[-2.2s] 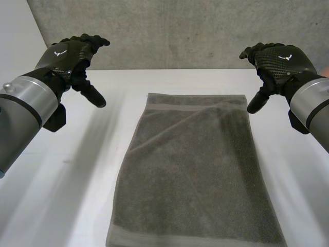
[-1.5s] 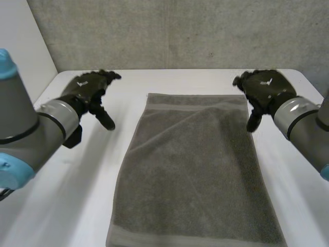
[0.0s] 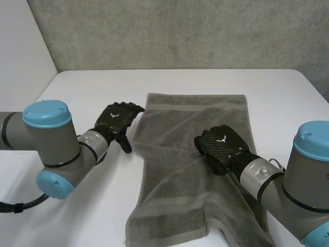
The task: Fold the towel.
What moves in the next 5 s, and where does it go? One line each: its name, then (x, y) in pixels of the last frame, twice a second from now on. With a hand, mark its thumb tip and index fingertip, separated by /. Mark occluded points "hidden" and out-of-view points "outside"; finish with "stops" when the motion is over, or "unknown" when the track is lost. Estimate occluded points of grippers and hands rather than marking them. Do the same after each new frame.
gray towel: (197, 171) (198, 171) (200, 164) (187, 147) (169, 142) (175, 160) (178, 170) (177, 170) (177, 166) (184, 161) (182, 163)
left robot hand: (129, 151)/(143, 110) (136, 153)/(152, 118) (140, 129)/(147, 118) (140, 96)/(148, 86) (144, 102)/(155, 81) (152, 135)/(167, 93) (156, 156)/(166, 100) (158, 161)/(154, 106) (164, 168)/(156, 117) (165, 161)/(155, 113) (152, 160)/(148, 129)
right robot hand: (213, 166)/(203, 154) (217, 165)/(207, 154) (220, 148)/(211, 139) (226, 112)/(217, 105) (233, 101)/(222, 91) (238, 131)/(224, 114) (231, 163)/(215, 141) (218, 173)/(206, 155) (228, 134)/(222, 124) (242, 101)/(236, 91) (247, 111)/(239, 101)

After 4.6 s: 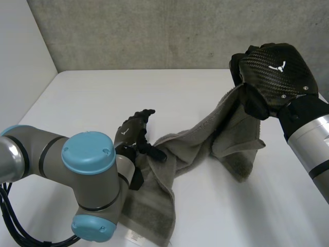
gray towel: (185, 161) (181, 163) (178, 142) (174, 65) (160, 130) (161, 130) (165, 126) (172, 119) (180, 88) (174, 22) (170, 110)
left robot hand: (164, 158)/(154, 111) (149, 160)/(146, 133) (129, 130)/(134, 121) (106, 39)/(114, 31) (116, 163)/(126, 149) (111, 163)/(117, 149) (91, 147)/(91, 133) (70, 113)/(75, 100) (55, 62)/(65, 51) (50, 4)/(58, 0) (80, 111)/(85, 102)
right robot hand: (245, 95)/(239, 85) (247, 115)/(240, 105) (254, 104)/(245, 96) (264, 31)/(255, 29) (233, 153)/(225, 142) (241, 149)/(234, 140) (251, 139)/(245, 130) (272, 107)/(264, 98) (298, 47)/(288, 40) (289, 1)/(282, 0) (246, 137)/(239, 125)

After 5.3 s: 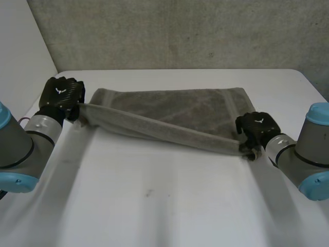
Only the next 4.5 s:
gray towel: (173, 118) (173, 117) (182, 115) (188, 151) (186, 142) (186, 143) (198, 145) (208, 148) (187, 149) (170, 150)
left robot hand: (77, 114)/(81, 104) (69, 113)/(75, 103) (63, 130)/(69, 119) (79, 138)/(86, 128) (93, 126)/(102, 104) (96, 135)/(110, 94) (92, 143)/(108, 98) stops
right robot hand: (244, 148)/(240, 133) (266, 147)/(262, 138) (308, 111)/(299, 98) (286, 137)/(276, 126) (273, 117)/(262, 94) (279, 132)/(268, 104) (303, 150)/(297, 141) (310, 141)/(305, 128) (261, 161)/(251, 140) (223, 177)/(207, 150)

